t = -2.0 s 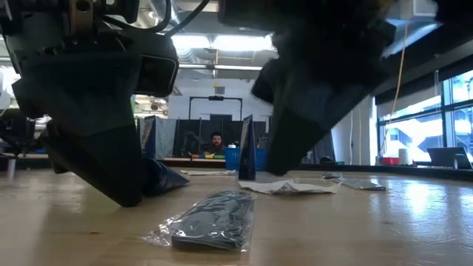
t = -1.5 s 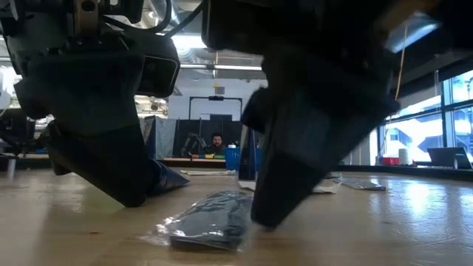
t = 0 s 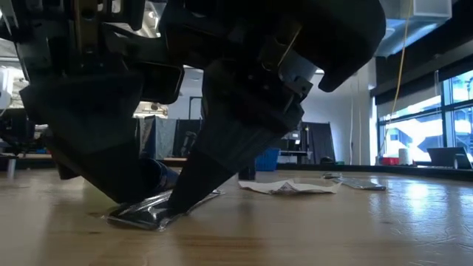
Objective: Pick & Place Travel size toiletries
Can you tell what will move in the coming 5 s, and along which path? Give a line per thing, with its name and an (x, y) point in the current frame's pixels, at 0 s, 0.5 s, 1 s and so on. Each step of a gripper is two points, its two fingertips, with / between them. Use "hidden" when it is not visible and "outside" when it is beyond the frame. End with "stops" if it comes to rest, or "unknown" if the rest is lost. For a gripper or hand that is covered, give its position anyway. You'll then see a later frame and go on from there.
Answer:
black comb in plastic wrapper: (157, 208) (157, 207) (154, 207) (151, 208) (149, 208) (148, 208) (150, 207) (158, 205) (167, 203) (184, 197) (206, 187)
navy toiletry tube: (151, 177) (142, 177) (139, 177) (138, 177) (138, 177) (138, 177) (138, 177) (138, 177) (138, 177) (140, 177) (143, 177)
robot's left gripper: (138, 202)/(138, 198) (138, 197)/(138, 197) (141, 192)/(141, 192) (135, 179)/(135, 179) (86, 186)/(86, 184) (89, 216)/(94, 197) (101, 214)/(105, 194) (105, 214)/(111, 194) (149, 232)/(157, 217) (155, 223)/(162, 205) (158, 217)/(158, 216)
robot's right gripper: (174, 205)/(174, 205) (171, 203)/(171, 203) (170, 202)/(170, 202) (171, 186)/(171, 186) (216, 176)/(216, 176) (201, 212)/(201, 211) (157, 187)/(157, 187) (198, 217)/(198, 217) (199, 217)/(199, 217) (176, 215)/(176, 215) (203, 222)/(202, 222)

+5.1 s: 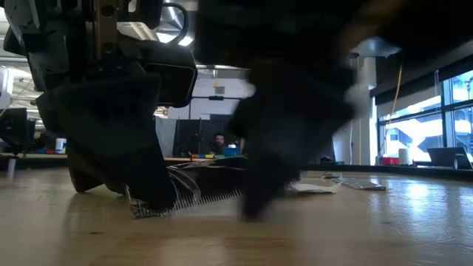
black comb in plastic wrapper: (211, 185) (201, 89) (135, 52) (64, 63) (22, 67) (4, 74) hidden hidden hidden hidden hidden
robot's left gripper: (159, 217)/(160, 216) (164, 112)/(164, 110) (111, 49)/(111, 48) (18, 69)/(19, 68) outside outside outside outside outside outside outside
robot's right gripper: (251, 218)/(249, 218) (313, 137)/(312, 137) (321, 138)/(321, 138) (327, 140)/(327, 140) (323, 83)/(323, 83) (354, 34)/(354, 34) (366, 31)/(366, 31) stops

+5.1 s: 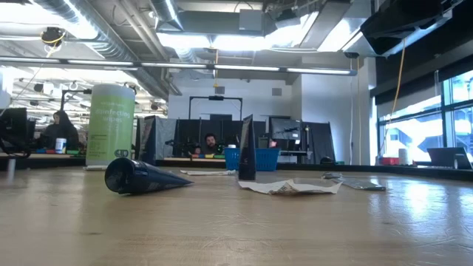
robot's left gripper: outside outside outside (121, 27)/(126, 21) outside outside outside (257, 57)/(259, 55) (244, 77)/(245, 76) (233, 81)/(232, 80) (251, 73)/(249, 78)
robot's right gripper: (366, 32)/(366, 32) (366, 32)/(366, 32) (367, 31)/(366, 33) (366, 32)/(363, 34) (362, 32)/(357, 37) (349, 5)/(347, 9) (348, 4)/(346, 7) (350, 12)/(346, 16) (324, 53)/(323, 55) (310, 57)/(309, 61) (313, 59)/(311, 63)

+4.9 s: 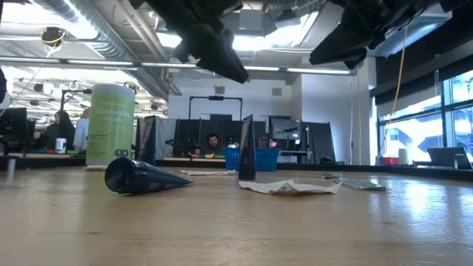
dark toiletry tube: (248, 149) (248, 149) (248, 149) (248, 149) (247, 149) (247, 149) (247, 149) (246, 148) (247, 147) (248, 137) (253, 93)
robot's left gripper: (246, 77)/(244, 80) (252, 72)/(252, 72) (243, 65)/(242, 63) (238, 91)/(232, 90) (238, 105)/(231, 106) (245, 105)/(236, 107) (249, 124)/(240, 126) (247, 124)/(240, 125) (244, 126)/(242, 126) (244, 125)/(243, 126) (270, 85)/(270, 85)
robot's right gripper: (311, 58)/(310, 62) (315, 62)/(314, 65) (314, 61)/(313, 64) (333, 50)/(333, 51) (387, 62)/(386, 63) (386, 61)/(385, 62) stops

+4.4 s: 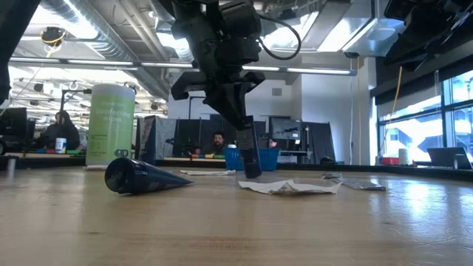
dark toiletry tube: (248, 146) (252, 102) (257, 58) (256, 27) (237, 49) (235, 77) (236, 105) (235, 119) (234, 126) (234, 132) (235, 136)
robot's left gripper: (243, 126)/(242, 126) (264, 98)/(264, 98) (274, 38)/(274, 38) (250, 23)/(250, 23) (231, 43)/(231, 43) (233, 71)/(233, 71) (233, 97)/(233, 97) (232, 104)/(232, 104) (232, 116)/(232, 116) (235, 118)/(235, 118) (230, 130)/(231, 130)

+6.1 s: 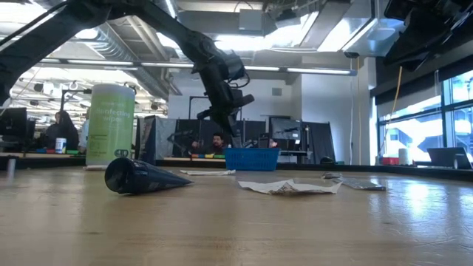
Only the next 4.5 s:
robot's left gripper: (235, 134)/(235, 134) (234, 138)/(234, 138) (234, 139)/(236, 138) (233, 139)/(238, 138) (235, 131)/(240, 129) (232, 114)/(236, 112) (234, 79)/(237, 78) (234, 17)/(236, 14) outside outside

